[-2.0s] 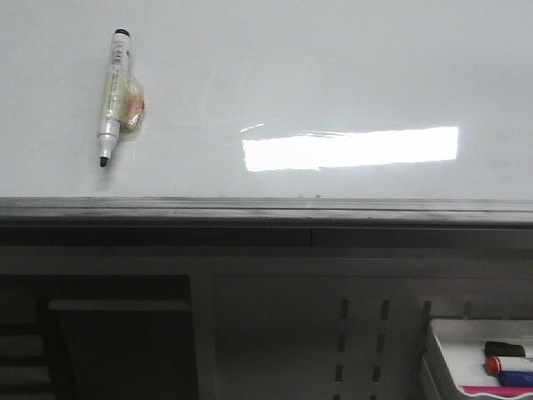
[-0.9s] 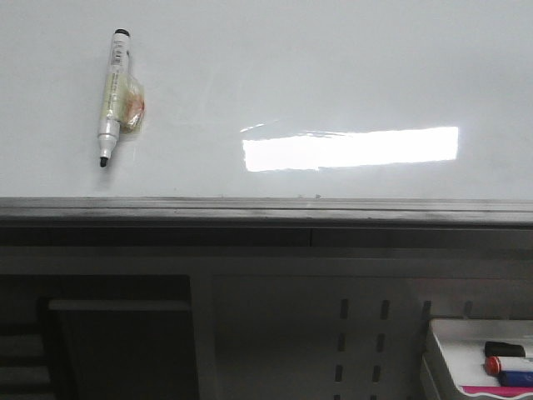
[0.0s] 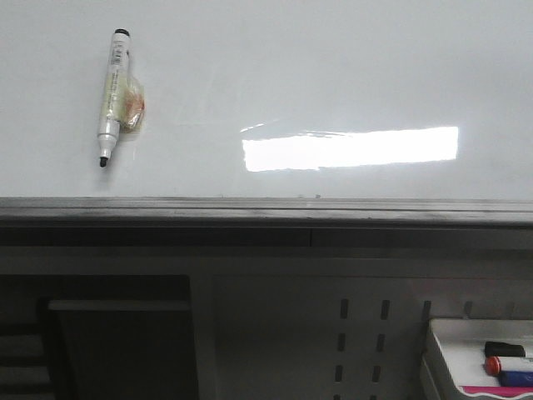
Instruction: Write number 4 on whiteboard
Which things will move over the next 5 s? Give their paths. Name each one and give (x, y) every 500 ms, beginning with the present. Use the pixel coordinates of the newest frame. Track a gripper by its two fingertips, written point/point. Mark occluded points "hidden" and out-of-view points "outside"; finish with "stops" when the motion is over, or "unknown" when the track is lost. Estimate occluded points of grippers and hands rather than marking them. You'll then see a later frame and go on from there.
white marker with taped red magnet: (115, 97) (115, 97) (115, 97) (115, 97) (115, 97) (116, 95) (123, 83) (93, 2) (150, 46) (162, 38) (159, 55)
robot's left gripper: outside outside outside outside/(25, 42) (71, 135)/(119, 134) (100, 145)/(145, 144) (120, 151)/(130, 151) (76, 40)/(84, 45) (109, 114)/(111, 132) (122, 103)/(123, 124) (122, 106)/(123, 126)

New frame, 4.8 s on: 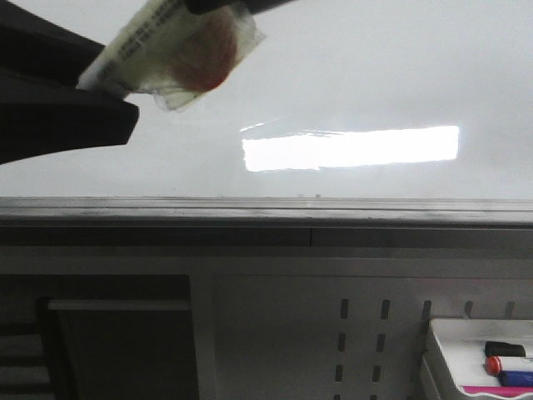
white marker with taped red magnet: (162, 38) (154, 81) (177, 152) (208, 58) (208, 12) (204, 56) (217, 48) (214, 41) (177, 80) (132, 106) (114, 104)
robot's left gripper: (122, 102)/(124, 123) (113, 151)/(113, 173) (87, 125)/(100, 206) outside outside outside outside outside outside (66, 108)/(93, 168) (98, 153)/(104, 166)
robot's right gripper: outside outside (239, 53)/(255, 52) outside outside (233, 35)/(244, 34) (282, 21)/(293, 21) (269, 9)/(280, 8) (232, 54)/(243, 52) (166, 50)/(180, 48) (161, 29)/(177, 28)

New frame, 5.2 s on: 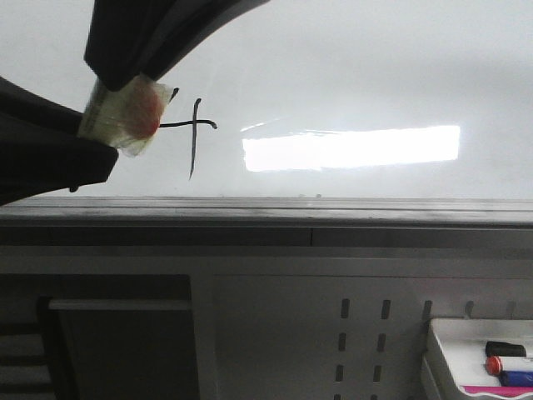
white marker with taped red magnet: (115, 97) (112, 82) (59, 57) (88, 121) (92, 127) stops
robot's left gripper: (99, 153)/(104, 165) (93, 141)/(99, 151) (60, 118)/(71, 115) (83, 164)/(93, 161) (87, 170)/(98, 167) (72, 138)/(104, 128) outside outside stops
robot's right gripper: (162, 28)/(177, 26) (147, 2)/outside outside outside outside outside outside stops

